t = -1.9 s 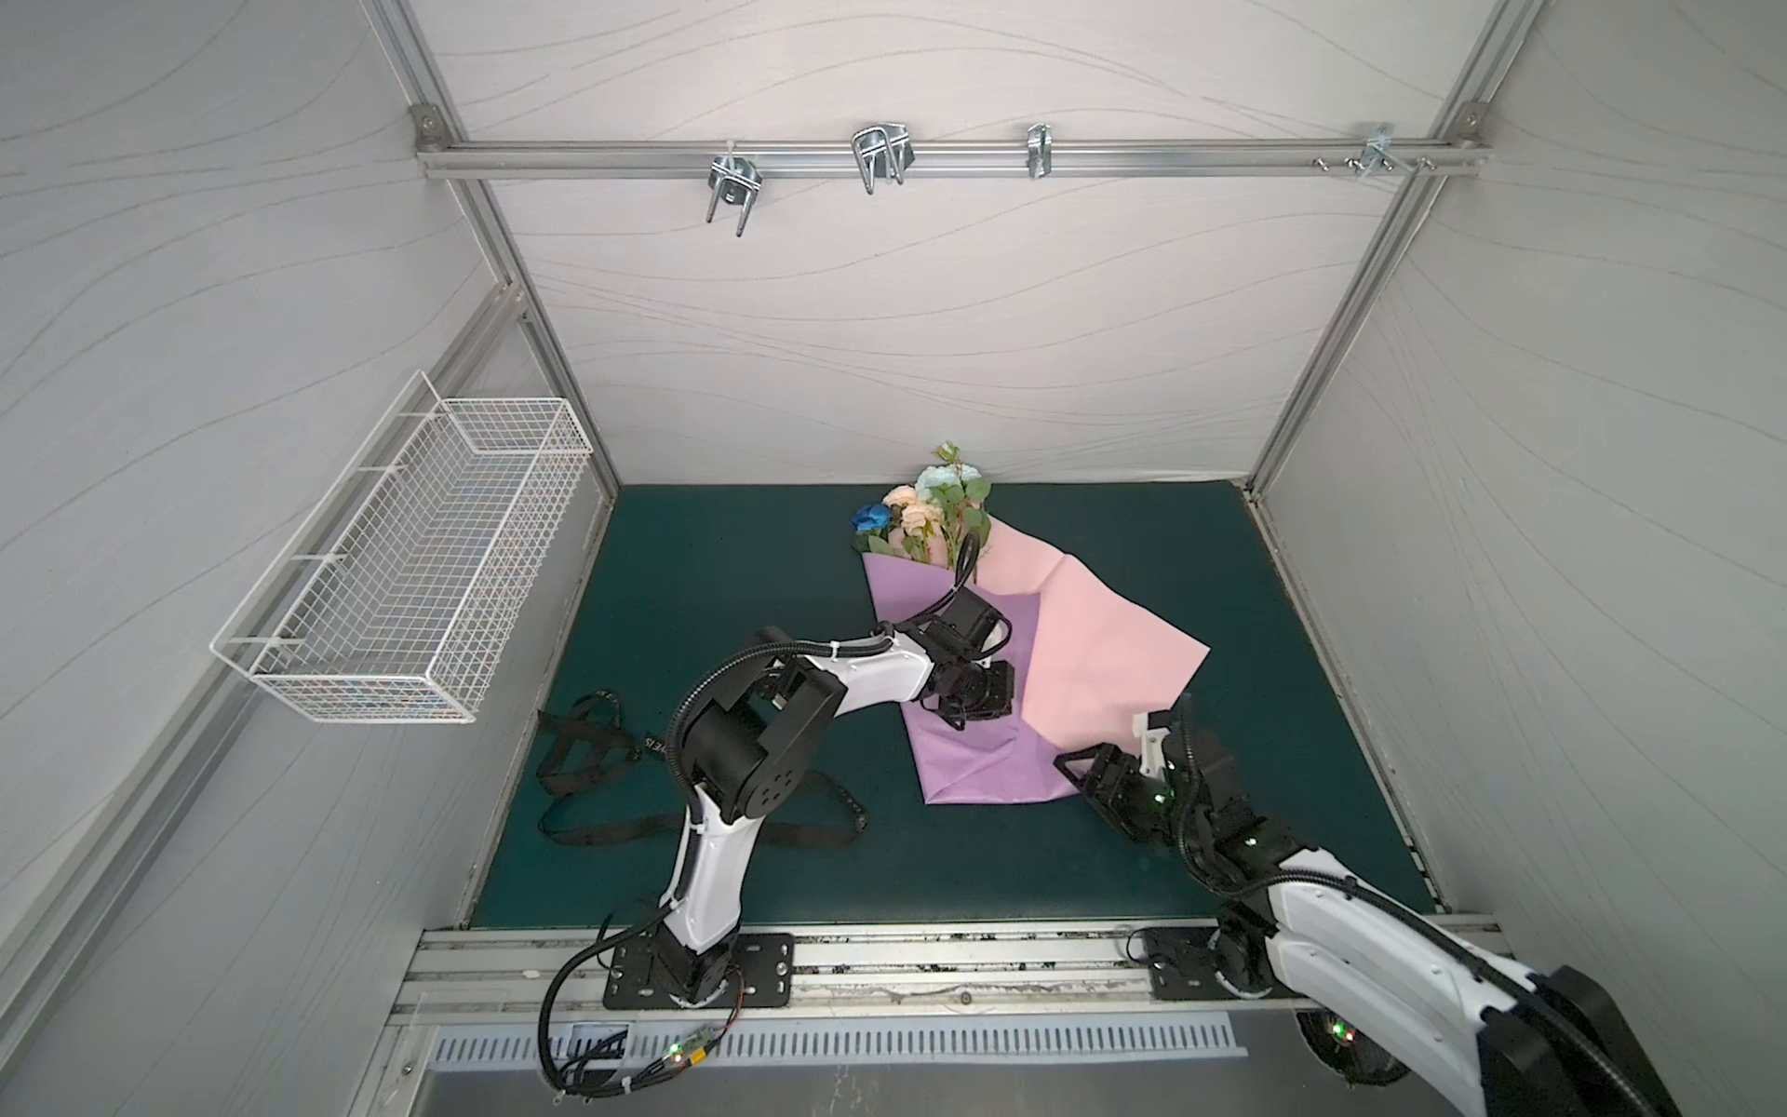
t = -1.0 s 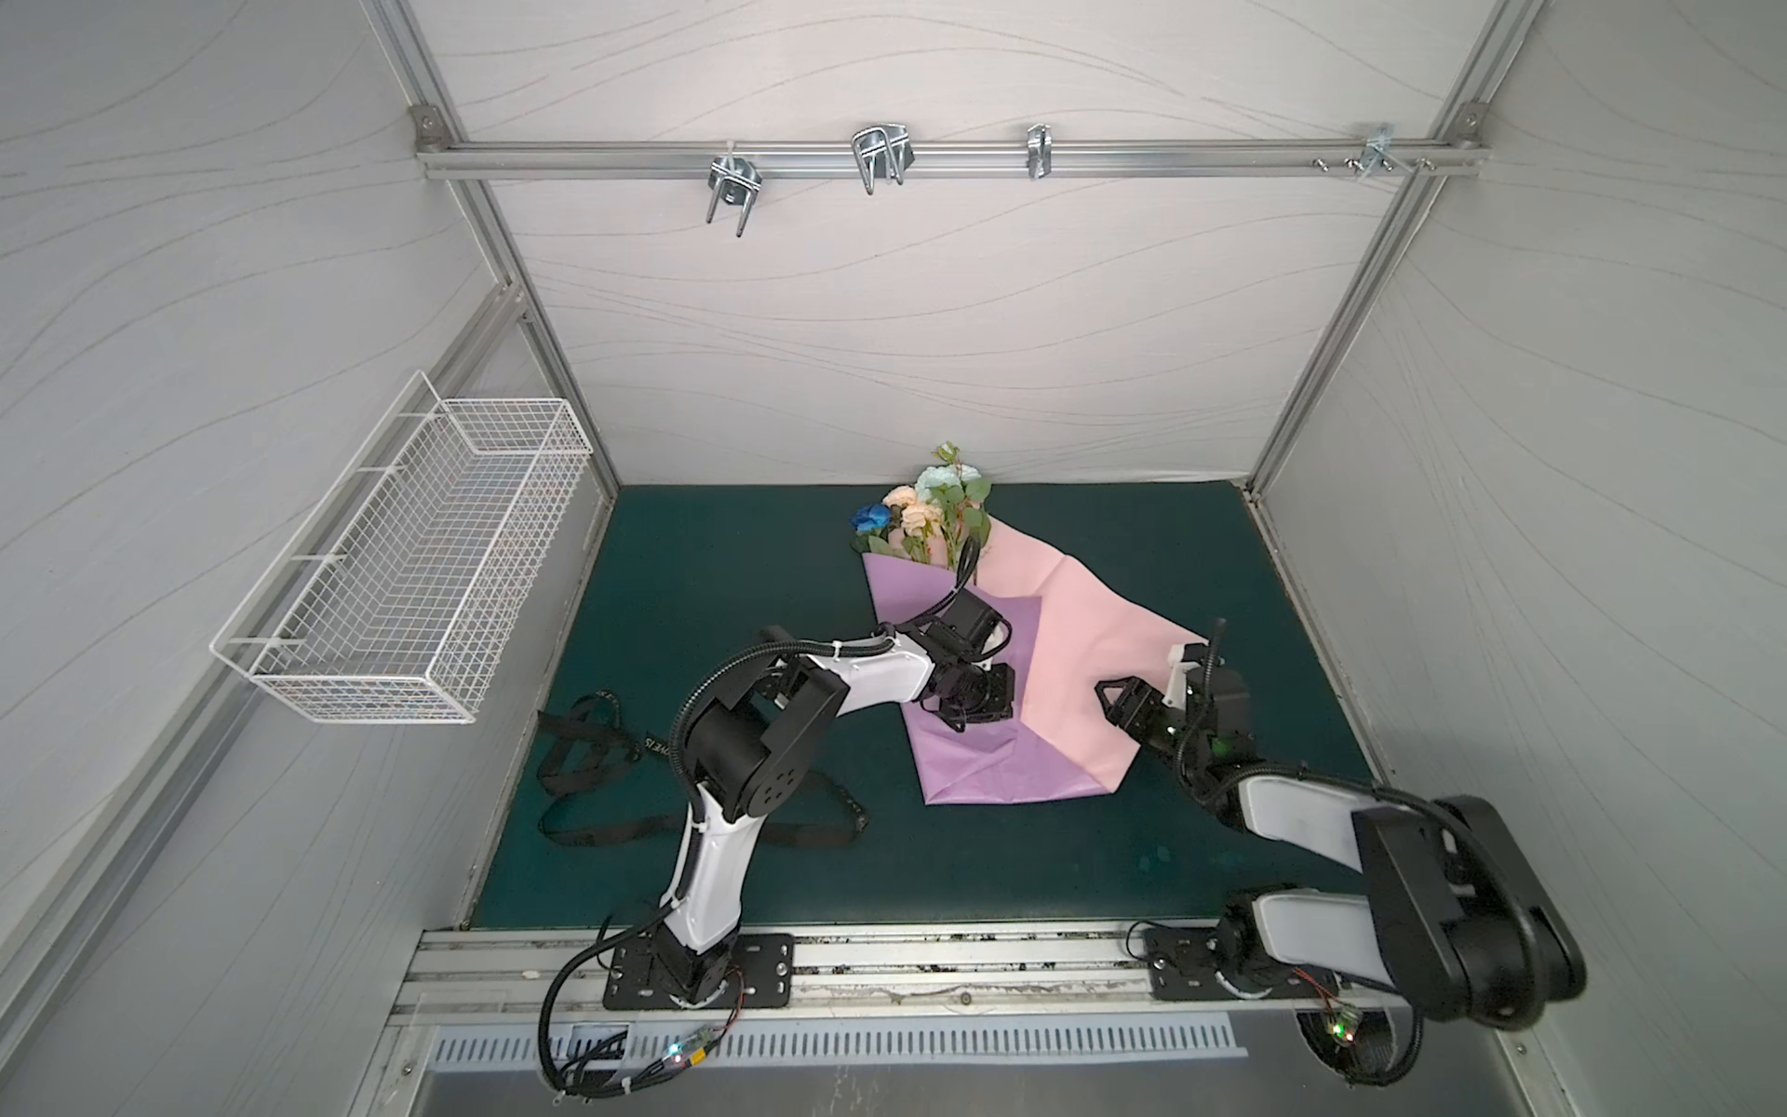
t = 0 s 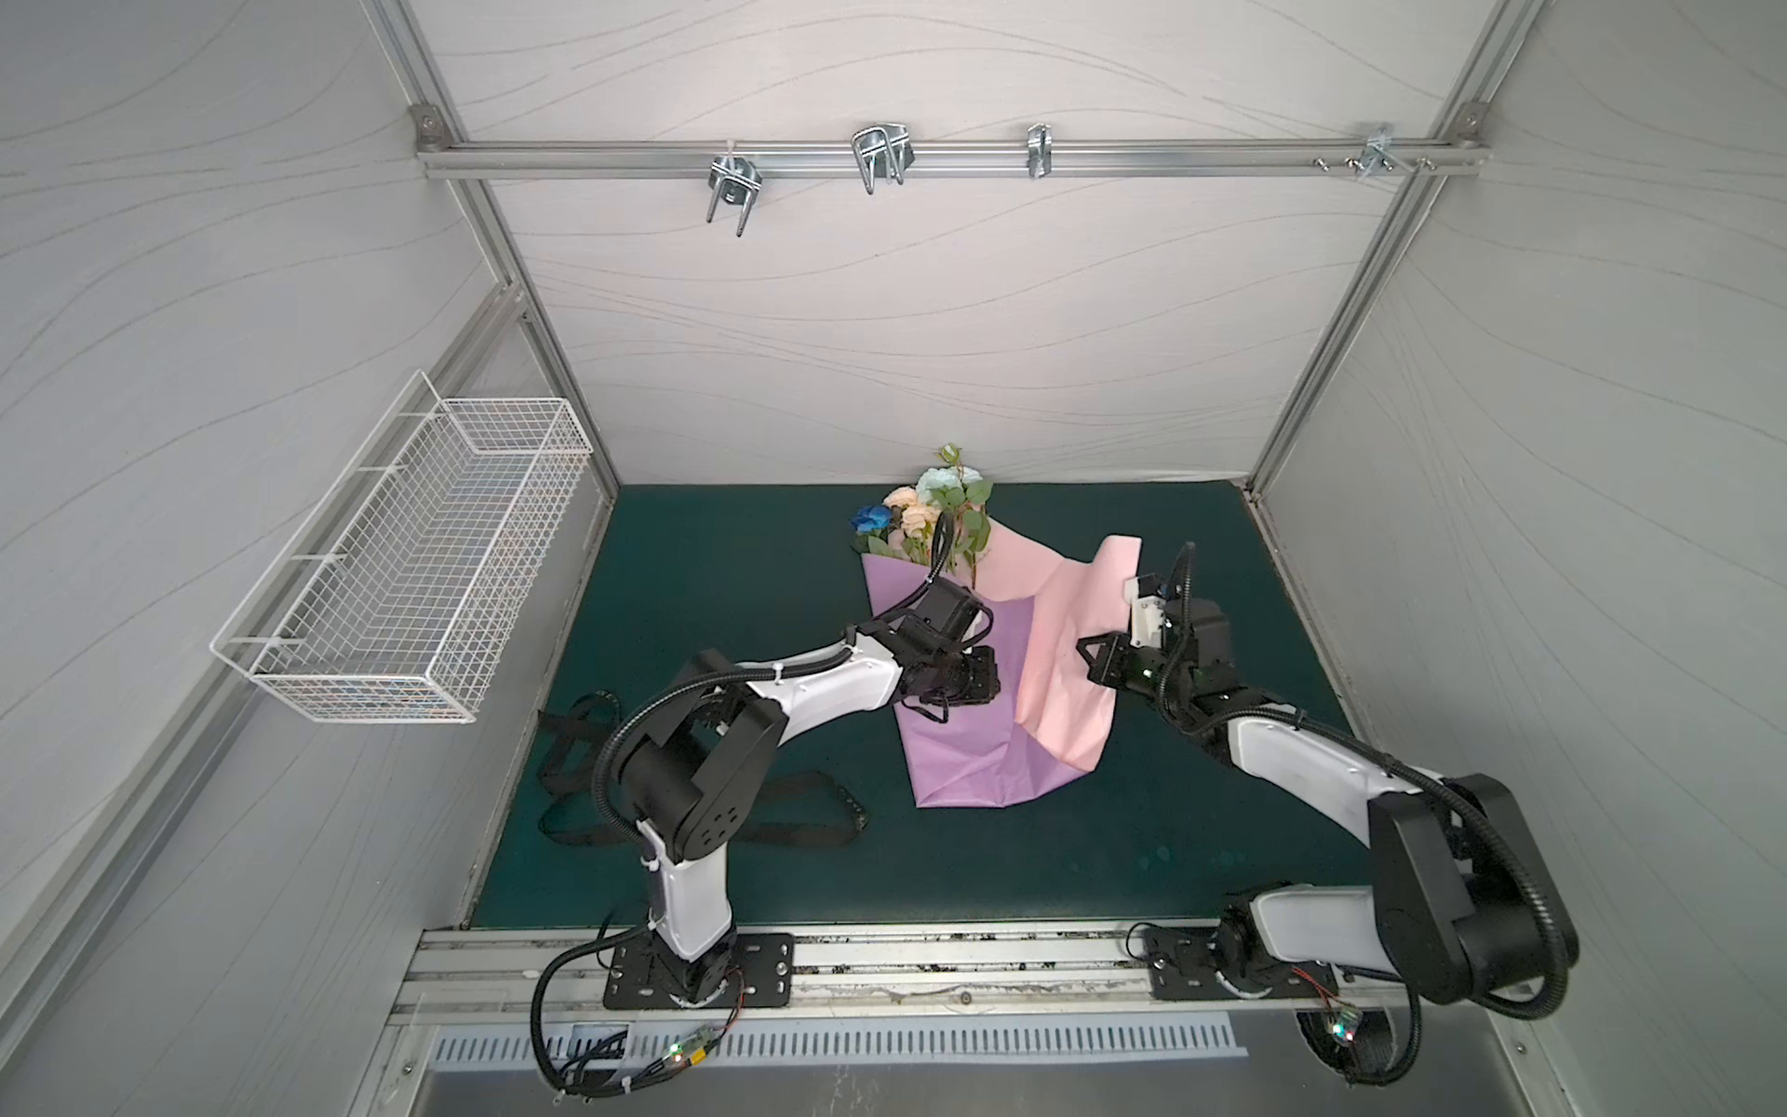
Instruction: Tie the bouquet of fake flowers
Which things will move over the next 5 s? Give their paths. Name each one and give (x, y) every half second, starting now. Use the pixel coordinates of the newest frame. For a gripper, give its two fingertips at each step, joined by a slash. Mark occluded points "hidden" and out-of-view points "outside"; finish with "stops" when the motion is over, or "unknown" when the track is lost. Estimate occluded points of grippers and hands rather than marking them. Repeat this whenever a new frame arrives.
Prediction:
fake flower bouquet in purple and pink paper: (994, 639) (974, 631) (955, 628) stops
robot's left gripper: (987, 687)/(998, 686) (939, 722)/(940, 722) (948, 717)/(948, 717) (905, 706)/(921, 698) (863, 622)/(900, 597) (880, 602)/(916, 572) (897, 558)/(929, 533) (903, 581)/(937, 561) (918, 578)/(919, 578) (919, 581)/(919, 580) (915, 566)/(915, 566)
robot's right gripper: (1079, 645)/(1080, 646) (1031, 633)/(1032, 633) (957, 645)/(957, 644) (935, 656)/(936, 656) (919, 659)/(938, 656) (909, 663)/(935, 658) (909, 667)/(935, 662) (907, 665)/(933, 660) (906, 664)/(932, 659) (905, 647)/(944, 637) (925, 654)/(968, 641)

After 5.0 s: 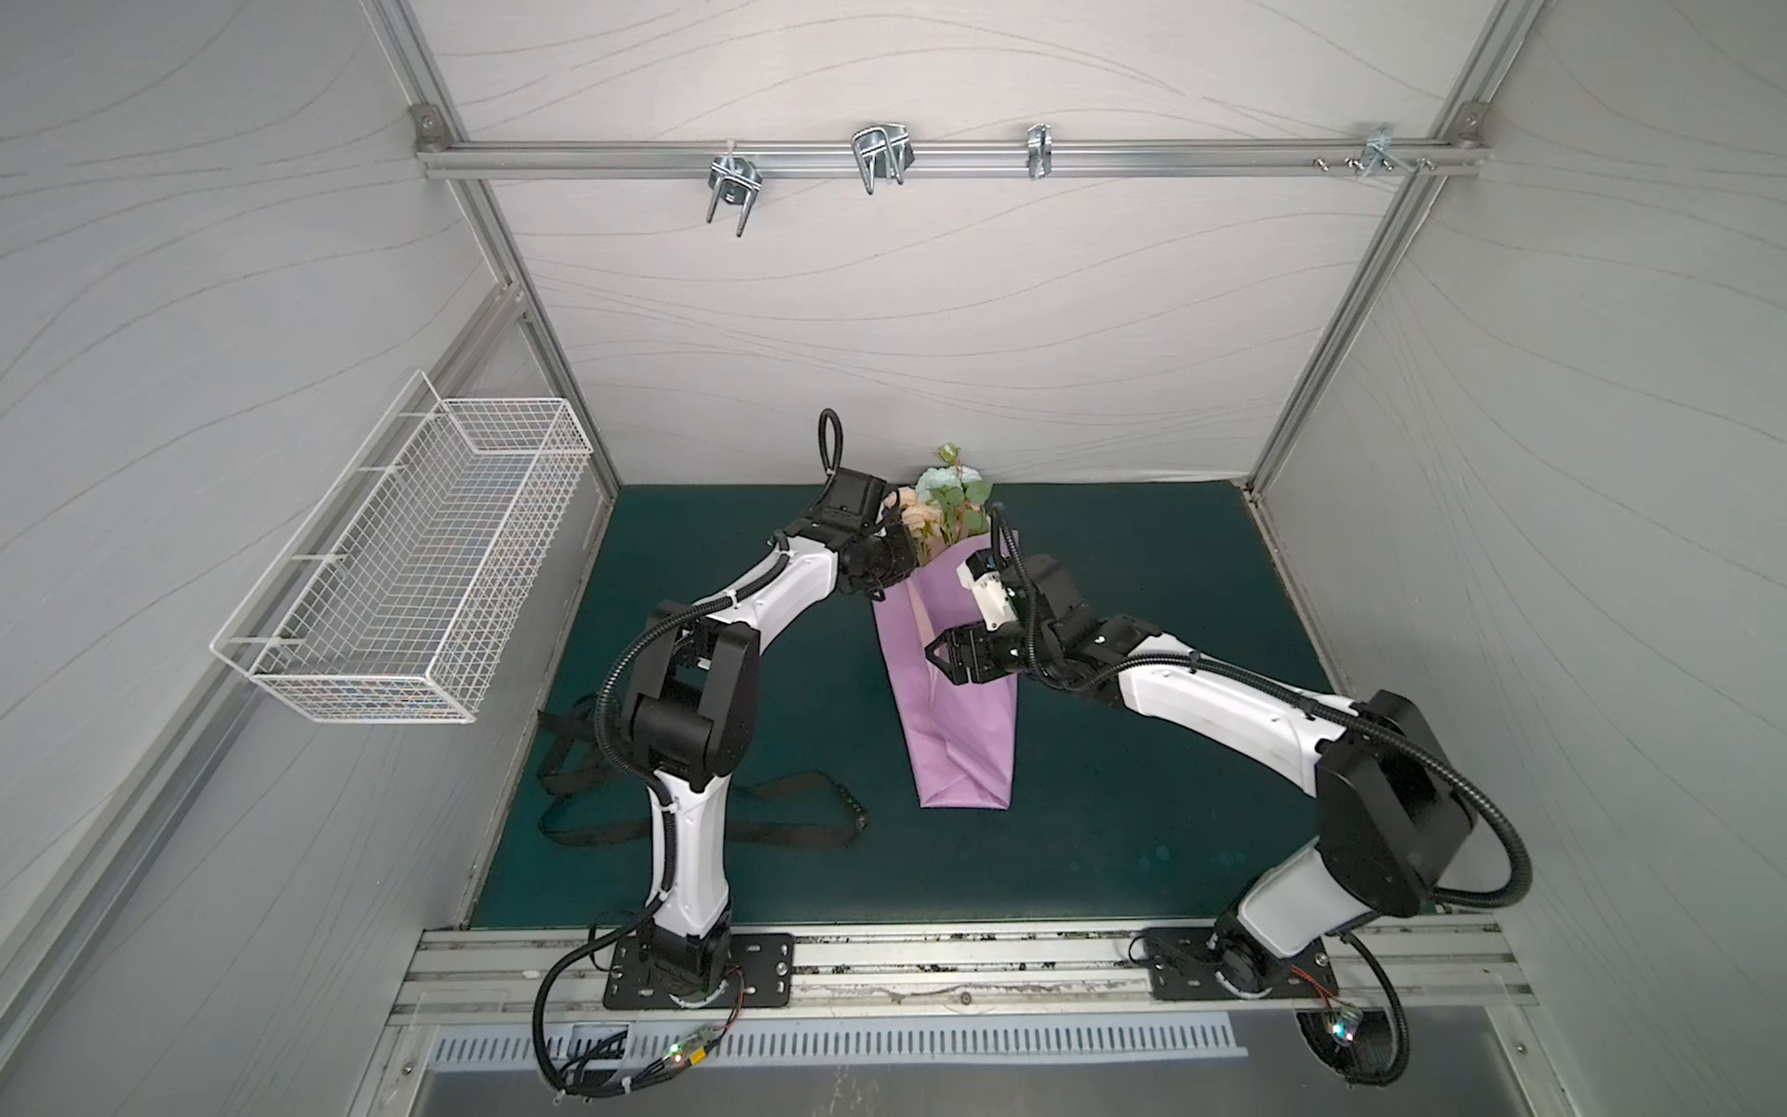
robot's left gripper: (915, 566)/(915, 566) (897, 570)/(905, 565) (892, 578)/(893, 578) (892, 578)/(893, 578) (886, 583)/(887, 583) (877, 600)/(878, 600) (875, 607)/(875, 607) (848, 625)/(878, 612) (885, 675)/(914, 663) stops
robot's right gripper: (925, 654)/(968, 641) (941, 669)/(973, 660) (962, 741)/(988, 731) (963, 764)/(978, 758) (957, 784)/(973, 777) (951, 774)/(968, 767) (948, 783)/(962, 777) (948, 785)/(961, 780) (948, 784)/(962, 779) (964, 700)/(981, 699) (953, 643)/(967, 644)

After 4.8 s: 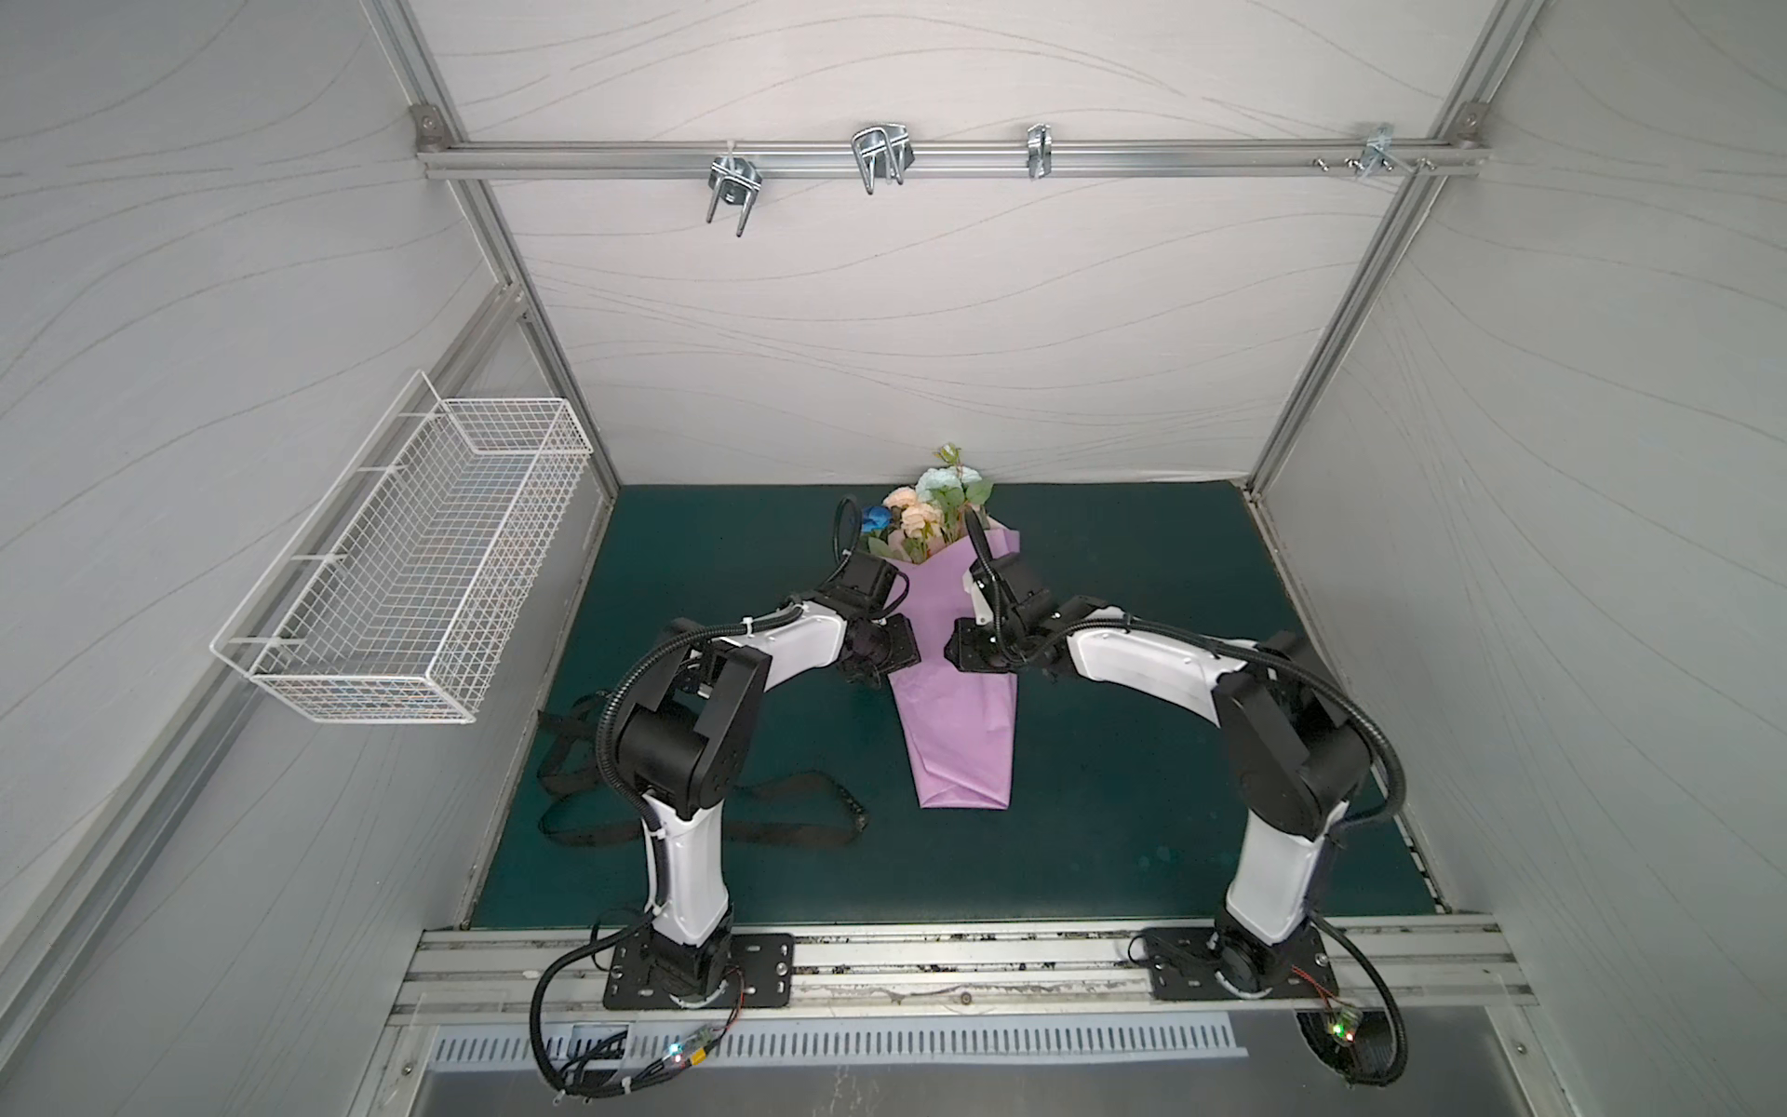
fake flower bouquet in purple and pink paper: (952, 620) (953, 620) (955, 620) (957, 620) (958, 620) (958, 620) (958, 620) (958, 620) (958, 619) (958, 617) (1004, 621)
robot's left gripper: (887, 667)/(918, 656) (889, 664)/(916, 654) (898, 658)/(903, 656) (898, 658)/(902, 657) (899, 658)/(900, 658) (899, 658)/(900, 658) (900, 658)/(900, 658) (899, 658)/(900, 658) (899, 658)/(899, 658) (905, 656)/(905, 656) (982, 661)/(983, 661)
robot's right gripper: (945, 653)/(959, 653) (980, 635)/(994, 637) (982, 628)/(996, 631) (986, 623)/(999, 626) (995, 623)/(1002, 628) (1018, 576)/(1024, 582) (1028, 527)/(1036, 535) (1055, 563)/(1076, 583) (992, 667)/(1018, 683) (1001, 661)/(1001, 662) (1085, 664)/(1085, 664)

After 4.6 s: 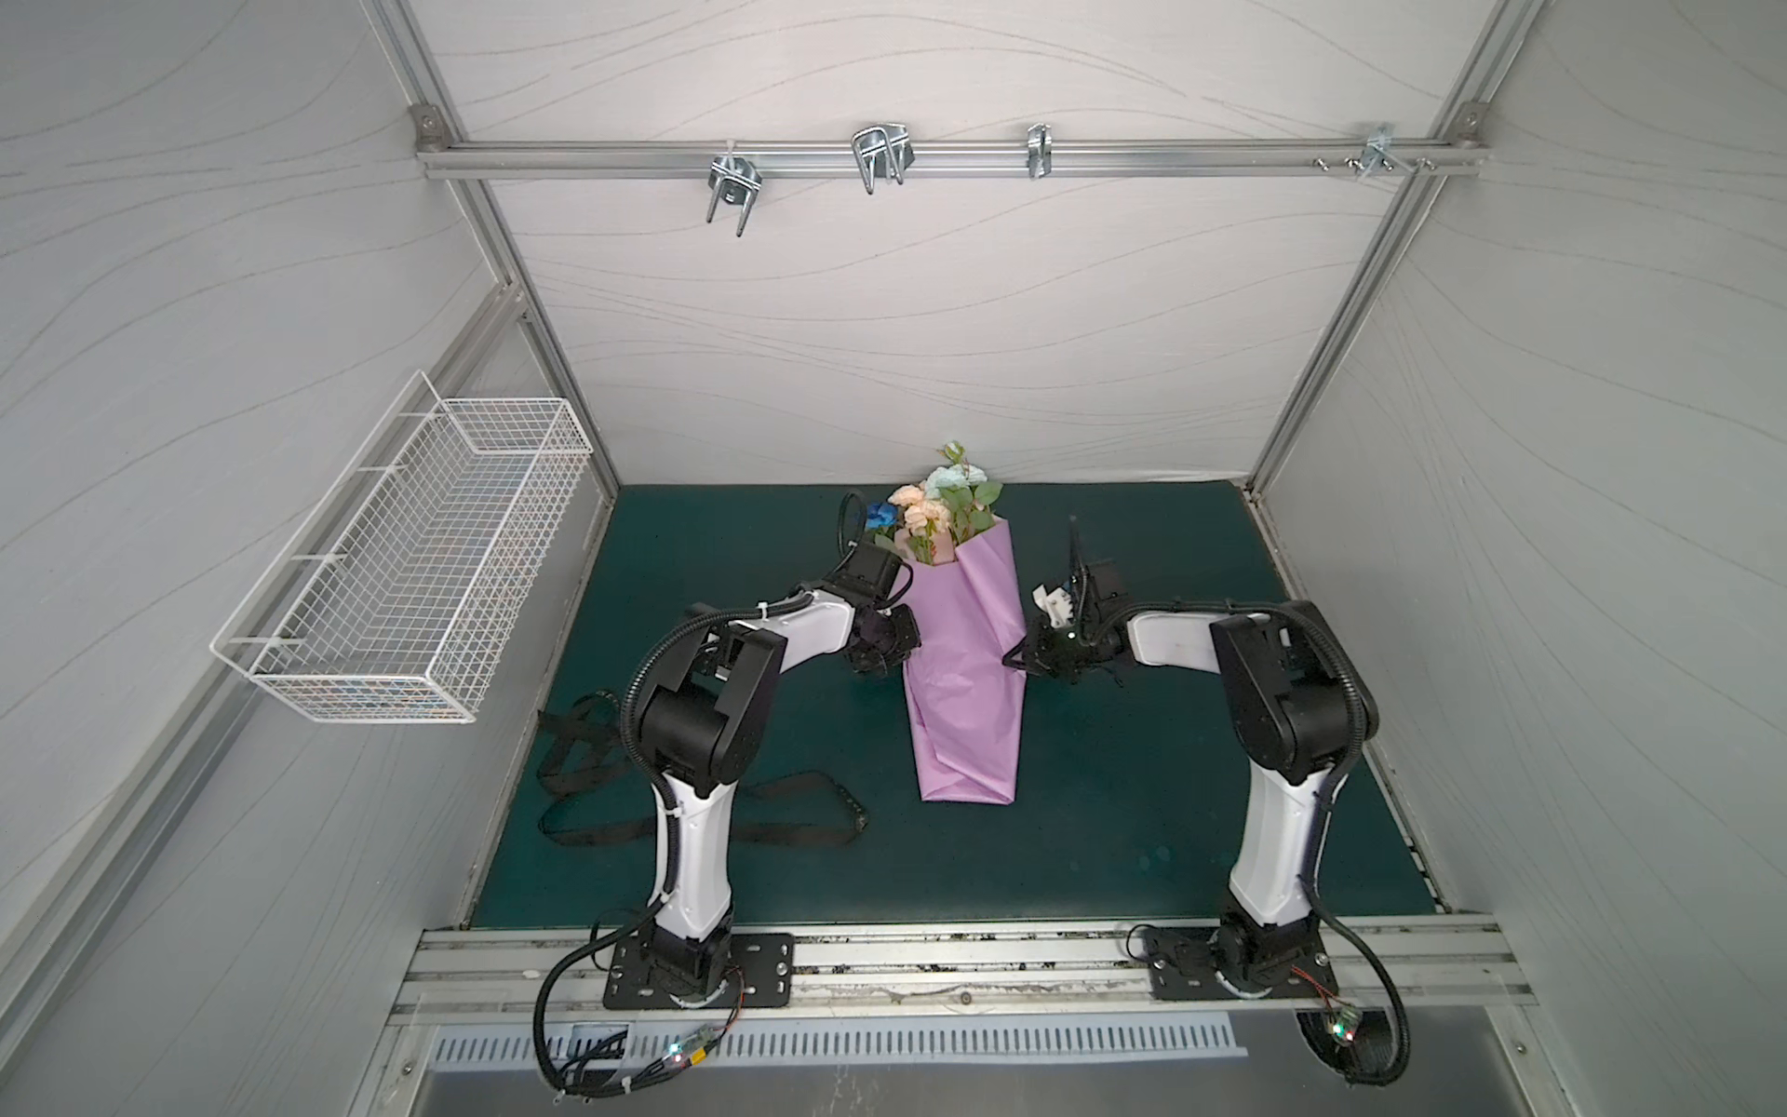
fake flower bouquet in purple and pink paper: (958, 617) (1015, 622) (1073, 626) (1131, 631) stops
black ribbon: (665, 782) (665, 782) (665, 782) (665, 782) (665, 782) (665, 782) (685, 781) (728, 780) (760, 775) (765, 774) (784, 769)
robot's left gripper: (910, 655)/(911, 655) (1009, 659)/(1009, 659) (1073, 651)/(1082, 646) (993, 643)/(1029, 619) (853, 713)/(895, 707) (791, 802)/(842, 793) (878, 770)/(878, 770) (1012, 792)/(1033, 811) (859, 724)/(913, 733) (653, 805)/(722, 757) (664, 834)/(709, 776)
robot's right gripper: (1005, 661)/(1006, 662) (1109, 665)/(1110, 666) (1170, 664)/(1182, 672) (1173, 654)/(1232, 687) (1189, 610)/(1257, 640) (1104, 631)/(1173, 640) (1081, 645)/(1149, 648) (1077, 641)/(1147, 644) (993, 729)/(1048, 705) (988, 789)/(1027, 760) (1047, 714)/(1048, 714)

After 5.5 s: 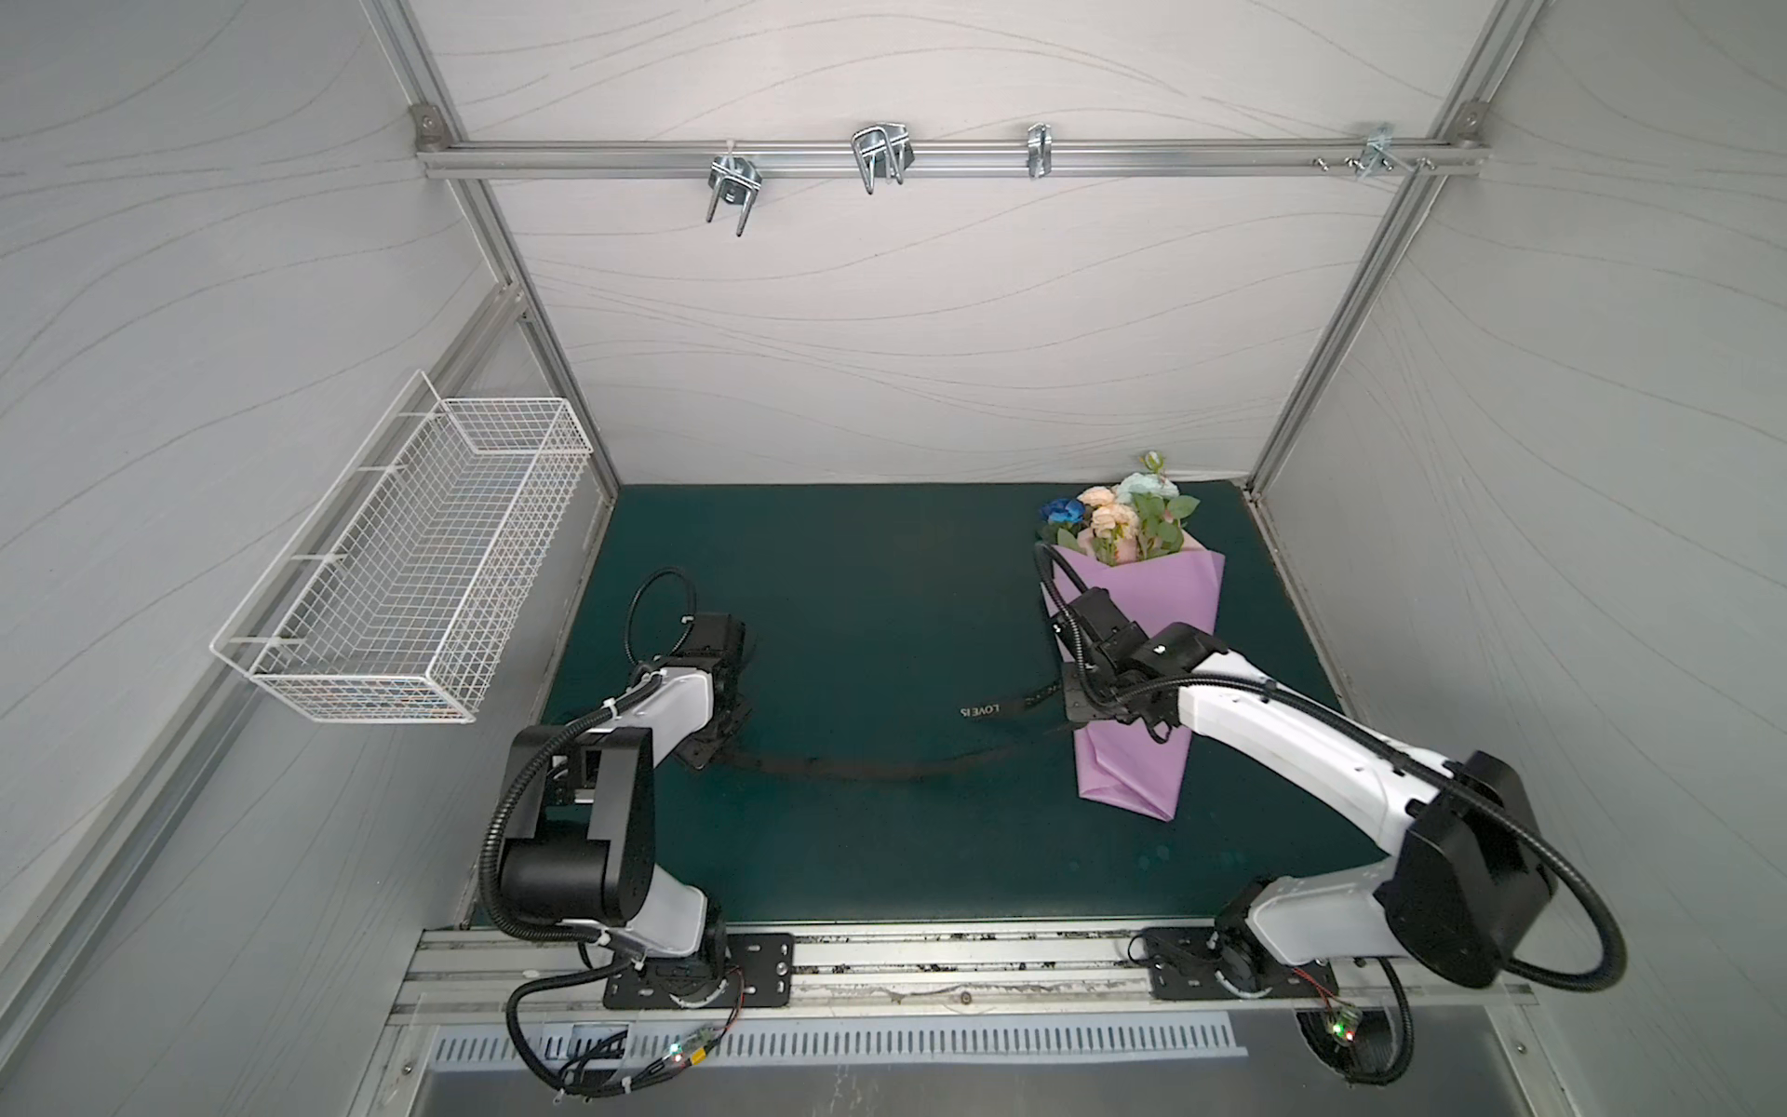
black ribbon: (826, 751) (846, 731) (858, 733) (860, 742) stops
robot's left gripper: (696, 756)/(725, 722) (725, 707)/(754, 670) (723, 707)/(760, 656) (650, 743)/(685, 684) (590, 758)/(617, 691) (698, 714)/(732, 653) (787, 686)/(830, 640) (931, 683)/(969, 666) (1076, 690)/(1107, 688) (1062, 697)/(1079, 694) (1078, 692)/(1081, 691)
robot's right gripper: (1091, 693)/(1092, 693) (1092, 747)/(1099, 747) (1114, 798)/(1115, 798) (1138, 801)/(1139, 801) (1128, 789)/(1129, 789) (1099, 765)/(1146, 771) (1148, 682)/(1215, 715) (1153, 650)/(1205, 688) (1137, 648)/(1193, 680) (1110, 650)/(1166, 676) (1069, 648)/(1125, 666)

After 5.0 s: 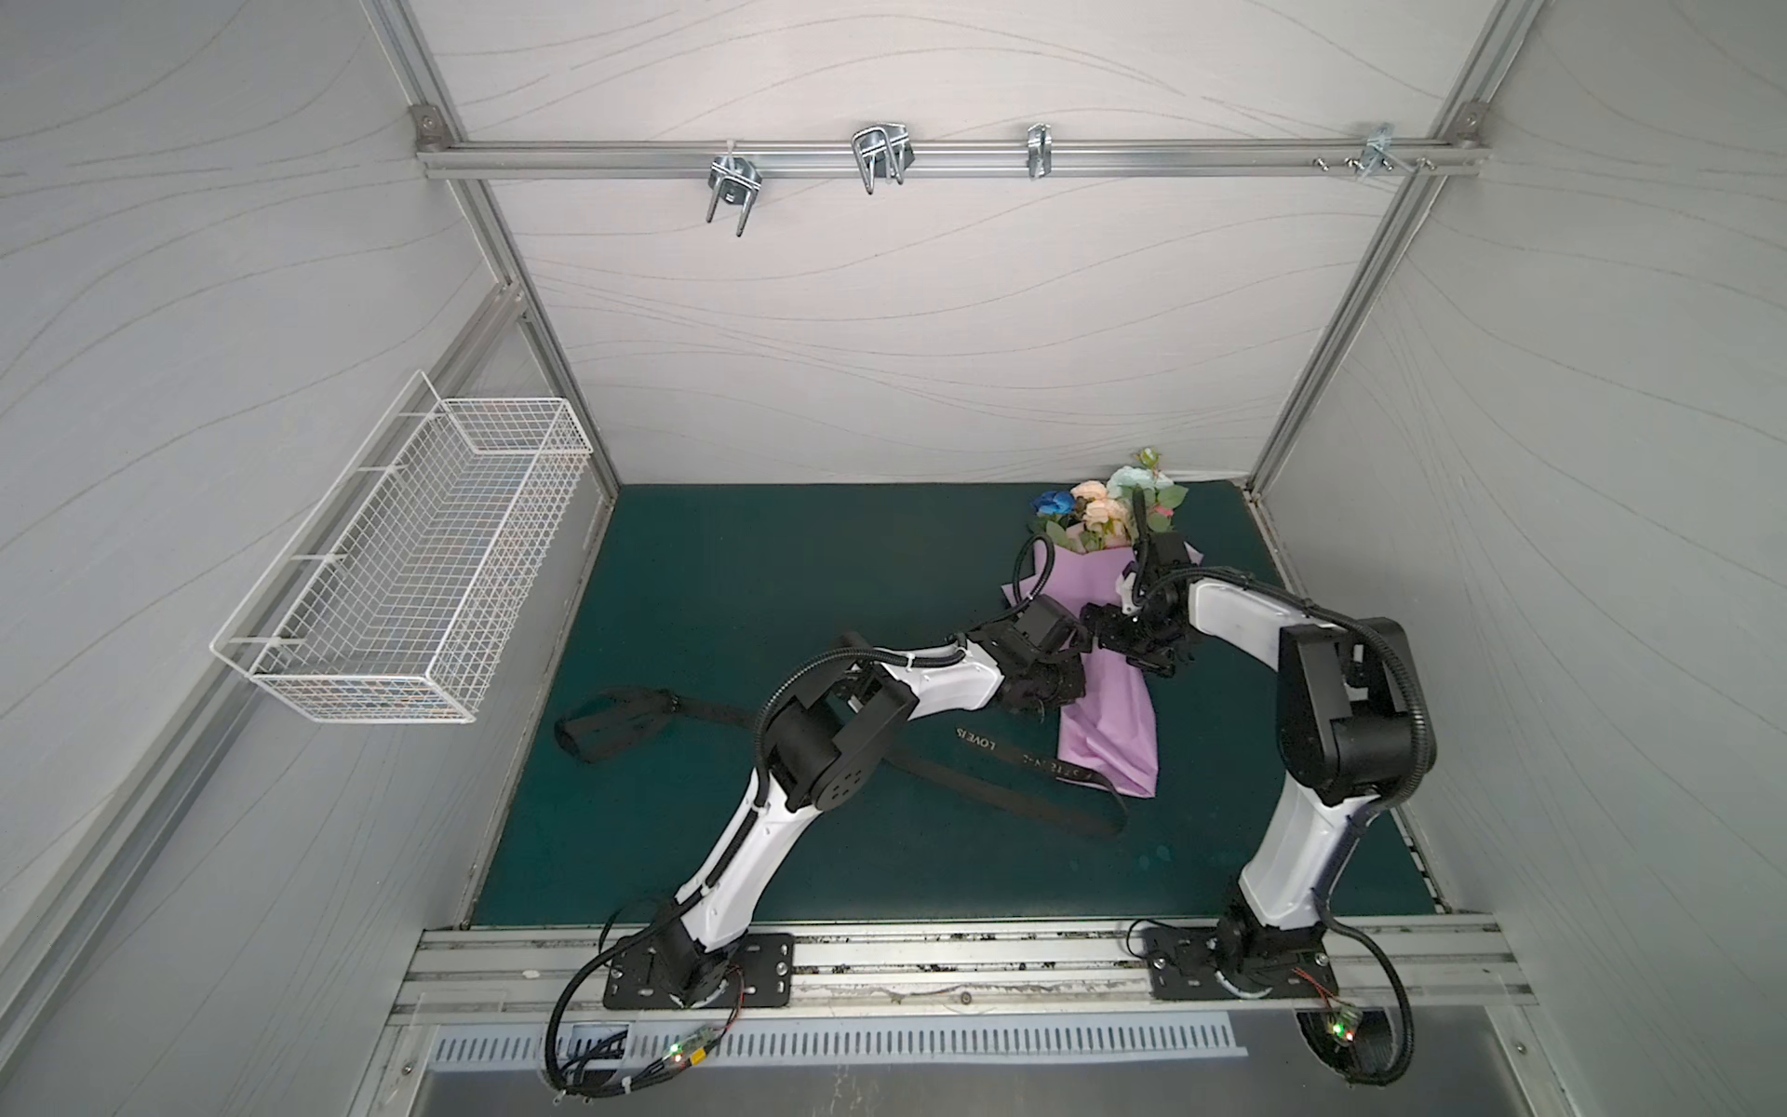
fake flower bouquet in purple and pink paper: (1106, 614) (1097, 609) (1089, 596) (1082, 572) (960, 658) (907, 710) (903, 701) (903, 683) stops
robot's left gripper: (1078, 692)/(1081, 691) (1079, 691)/(1085, 689) (991, 686)/(1033, 671) (852, 649)/(910, 619) (757, 682)/(816, 642) (745, 737)/(801, 699) (798, 772)/(841, 740) (814, 759)/(852, 729) (831, 760)/(873, 734) (855, 753)/(860, 750) (849, 755)/(850, 755)
robot's right gripper: (1069, 648)/(1125, 666) (1067, 651)/(1109, 655) (1102, 648)/(1106, 649) (1099, 609)/(1104, 610) (965, 692)/(970, 692) (906, 763)/(911, 764) (895, 753)/(900, 753) (898, 724)/(903, 725) (890, 718)/(895, 719) (875, 715)/(899, 720) (902, 713)/(949, 717)

